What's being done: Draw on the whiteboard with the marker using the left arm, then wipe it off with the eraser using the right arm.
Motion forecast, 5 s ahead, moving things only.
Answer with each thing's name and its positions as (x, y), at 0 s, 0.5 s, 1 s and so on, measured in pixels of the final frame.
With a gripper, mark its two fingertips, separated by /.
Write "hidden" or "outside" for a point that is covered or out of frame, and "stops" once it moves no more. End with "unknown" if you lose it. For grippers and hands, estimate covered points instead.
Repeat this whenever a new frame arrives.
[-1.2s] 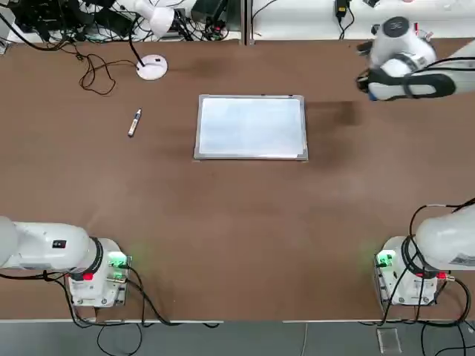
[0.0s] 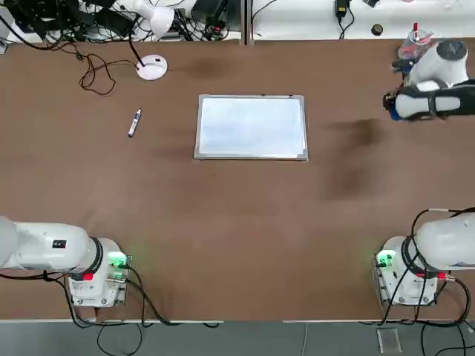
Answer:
blue eraser: (395, 106) (401, 119) (405, 126) stops
right gripper: (386, 105)/(404, 103) (392, 118)/(410, 116) (395, 126)/(414, 124) (394, 127)/(414, 125) (394, 128)/(414, 125) (395, 117)/(418, 114) (395, 106)/(422, 103) (396, 96)/(426, 92) (412, 64)/(444, 62) (428, 33)/(462, 31) (456, 9)/(474, 7)

